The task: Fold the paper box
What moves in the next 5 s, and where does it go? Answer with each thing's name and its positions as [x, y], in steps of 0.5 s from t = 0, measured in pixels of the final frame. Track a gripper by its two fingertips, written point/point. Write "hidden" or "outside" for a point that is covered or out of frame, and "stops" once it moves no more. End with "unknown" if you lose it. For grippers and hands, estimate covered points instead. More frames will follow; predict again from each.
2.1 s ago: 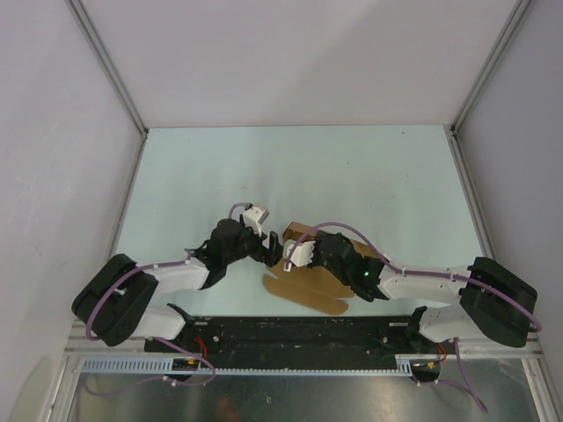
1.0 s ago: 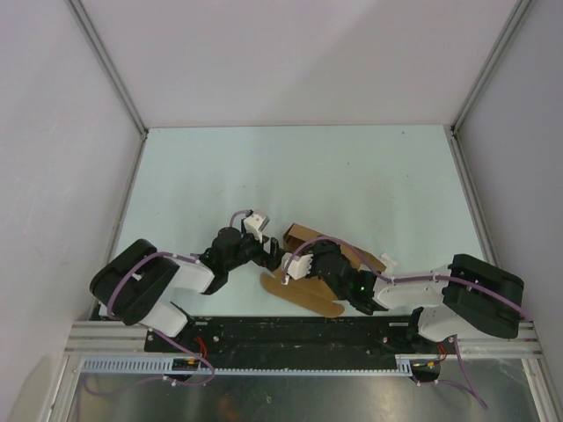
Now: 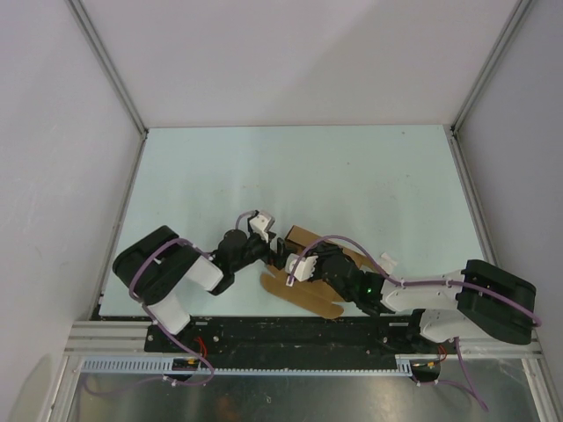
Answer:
robot's right gripper: [316, 246]/[317, 241] [315, 248]/[317, 242] [314, 250]/[317, 243] [313, 253]/[318, 242] [311, 255]/[318, 240] [309, 257]/[315, 243] [309, 259]/[313, 250] [307, 245]/[311, 240] [315, 219]/[317, 218] [317, 236]/[319, 236] [318, 239]/[320, 238]

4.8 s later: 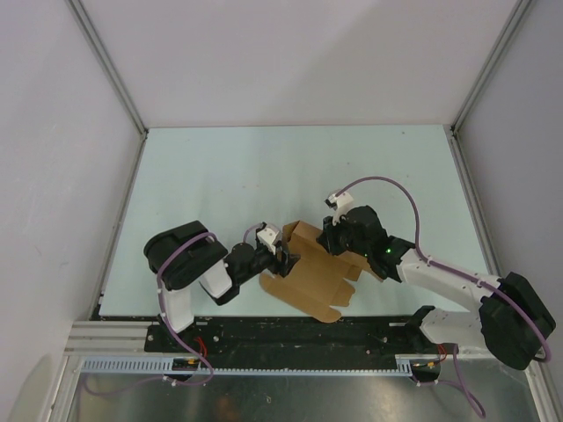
brown cardboard box: [319, 269] [321, 267] [324, 262] [325, 261] [325, 261] [325, 261] [325, 261] [322, 258] [314, 245] [320, 236] [318, 236]
robot's left gripper: [284, 242]/[300, 255] [283, 245]/[299, 259] [279, 243]/[293, 259] [274, 237]/[289, 251] [273, 233]/[288, 247] [272, 231]/[288, 246] [272, 230]/[287, 246] [270, 229]/[287, 245] [252, 211]/[270, 220] [248, 206]/[256, 209] [252, 205]/[258, 208]
robot's right gripper: [318, 238]/[320, 238] [319, 239]/[321, 238] [323, 230]/[326, 229] [334, 199]/[348, 195] [335, 204]/[348, 199] [334, 213]/[346, 208] [332, 219]/[341, 214] [333, 223]/[335, 221] [330, 207]/[330, 207] [337, 198]/[337, 198] [329, 198]/[329, 198]

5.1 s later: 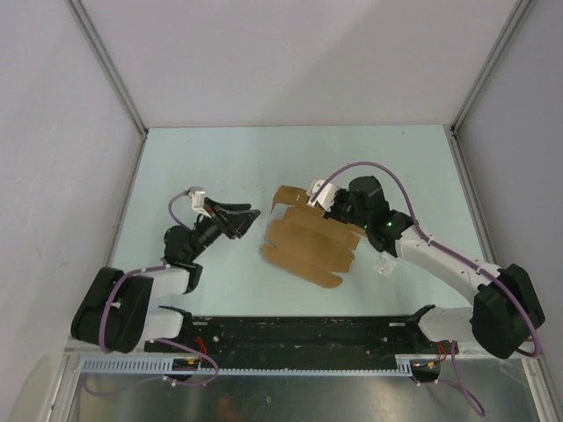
brown cardboard box: [318, 236] [317, 242] [317, 243] [319, 248] [320, 251] stops
robot's left gripper: [250, 204]/[258, 209] [226, 198]/[242, 204] [231, 206]/[248, 211] [235, 207]/[253, 212] [249, 208]/[264, 212] [253, 210]/[266, 214] [268, 211]/[280, 216] [275, 213]/[286, 220] [284, 218]/[294, 226] stops
robot's right gripper: [327, 200]/[327, 200] [322, 205]/[322, 205] [320, 207]/[320, 207] [322, 213]/[322, 213] [324, 217]/[324, 217] [324, 215]/[324, 215] [323, 216]/[323, 216] [323, 217]/[323, 217] [323, 217]/[323, 217] [327, 217]/[327, 217] [328, 215]/[328, 215]

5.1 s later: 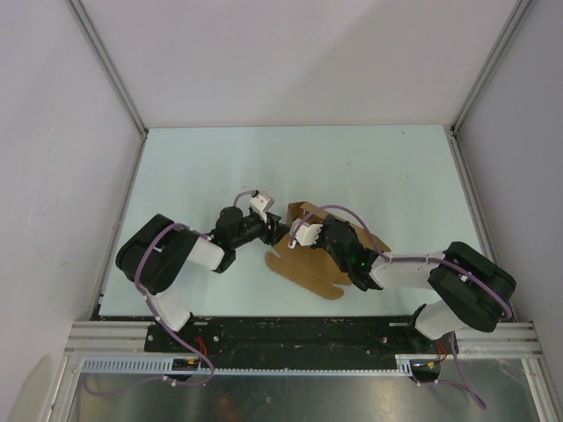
robot's left gripper: [282, 218]/[291, 227] [275, 215]/[285, 223] [281, 210]/[290, 218] [289, 214]/[297, 222] [294, 217]/[302, 226] [294, 219]/[302, 227] [293, 220]/[301, 229] [295, 224]/[302, 234] [293, 221]/[301, 231] stops
robot's right gripper: [328, 215]/[328, 215] [326, 217]/[326, 217] [324, 217]/[324, 217] [324, 218]/[324, 218] [324, 219]/[324, 219] [324, 219]/[324, 219] [323, 219]/[323, 219] [323, 219]/[323, 219] [322, 224]/[322, 224] [321, 229]/[322, 226] [321, 231]/[322, 227]

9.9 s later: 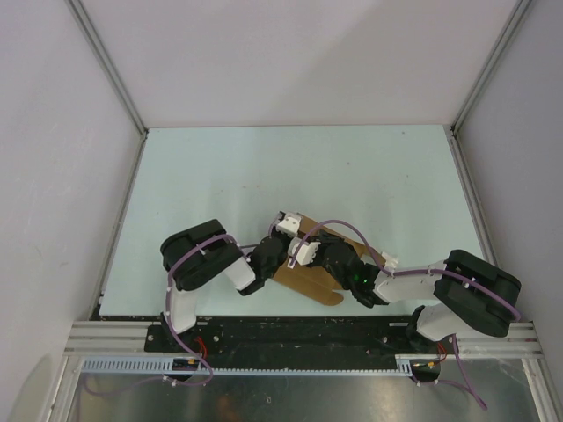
robot's left gripper: [297, 225]/[297, 225] [296, 224]/[310, 232] [289, 231]/[304, 241] [273, 248]/[287, 255] [273, 238]/[284, 244] [268, 243]/[277, 247] [270, 242]/[279, 246] [275, 227]/[282, 229] [260, 214]/[263, 214] [258, 221]/[258, 221] [276, 203]/[276, 203]
robot's right gripper: [317, 235]/[318, 231] [315, 237]/[318, 232] [312, 243]/[316, 232] [311, 244]/[316, 232] [312, 243]/[319, 229] [328, 225]/[340, 215] [356, 235]/[370, 233] [374, 241]/[385, 242] [369, 246]/[384, 248] [369, 249]/[369, 249] [363, 247]/[363, 247]

